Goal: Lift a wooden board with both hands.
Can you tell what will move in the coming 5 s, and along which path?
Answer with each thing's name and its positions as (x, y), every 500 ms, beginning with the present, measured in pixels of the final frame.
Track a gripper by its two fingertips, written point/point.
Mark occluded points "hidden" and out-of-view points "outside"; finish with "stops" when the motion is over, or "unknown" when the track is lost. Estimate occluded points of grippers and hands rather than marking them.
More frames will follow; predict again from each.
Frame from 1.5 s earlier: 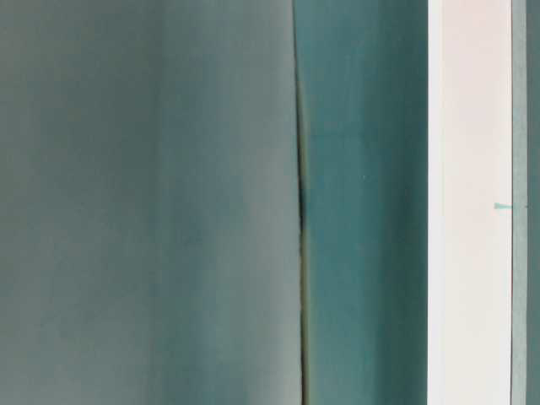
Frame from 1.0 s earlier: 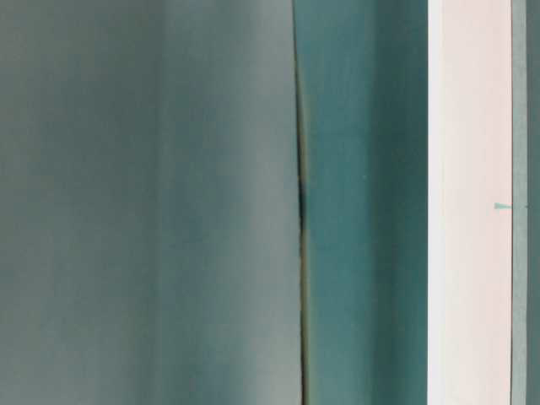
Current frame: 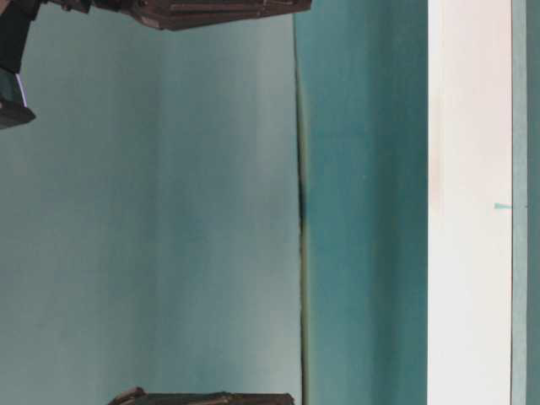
white wooden board: (470, 205) (470, 205) (470, 205) (470, 205) (470, 205) (463, 203) (417, 196) (312, 194) (234, 194) (160, 196) (76, 199)
left gripper: (293, 402)/(325, 403) (357, 403)/(390, 403) (422, 403)/(455, 403) (462, 400)/(497, 403) (472, 403)/(494, 403) (464, 403)/(485, 403) (413, 403)/(431, 403) (311, 403)/(328, 403) (235, 403)/(250, 403) (164, 403)/(178, 403) outside
right gripper: (310, 3)/(337, 0) (358, 3)/(390, 0) (406, 4)/(443, 0) (459, 8)/(494, 0) (474, 6)/(495, 0) (469, 5)/(489, 0) (426, 0)/(444, 0) (311, 0)/(327, 0) (234, 0)/(248, 0) (161, 0)/(176, 0) (91, 0)/(104, 0)

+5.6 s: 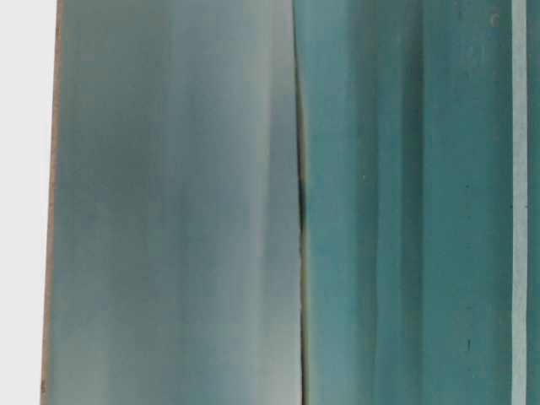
white wooden board: (8, 201) (3, 202) hidden hidden hidden (15, 207) (159, 210) (310, 208) (400, 211) (447, 210) (468, 207)
left gripper: outside outside outside outside outside outside (194, 403)/(211, 403) (316, 401)/(332, 403) (411, 400)/(429, 403) (452, 398)/(471, 403) (471, 394)/(491, 403)
right gripper: outside outside outside outside outside (13, 0)/(30, 0) (161, 15)/(176, 1) (311, 20)/(327, 3) (395, 24)/(412, 8) (447, 25)/(466, 9) (473, 24)/(492, 8)

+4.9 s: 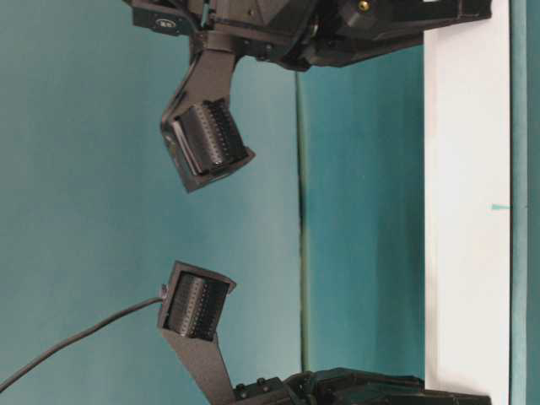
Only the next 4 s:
left gripper: (471, 394)/(490, 403) (473, 392)/(493, 403) (472, 391)/(492, 402) (465, 388)/(488, 400) (429, 374)/(463, 393) (392, 359)/(438, 386) (208, 352)/(217, 388) (35, 402)/(34, 403) outside
right gripper: (472, 24)/(491, 8) (477, 24)/(496, 8) (474, 26)/(494, 10) (464, 30)/(486, 12) (411, 48)/(448, 22) (358, 67)/(409, 31) (176, 46)/(186, 5) outside outside

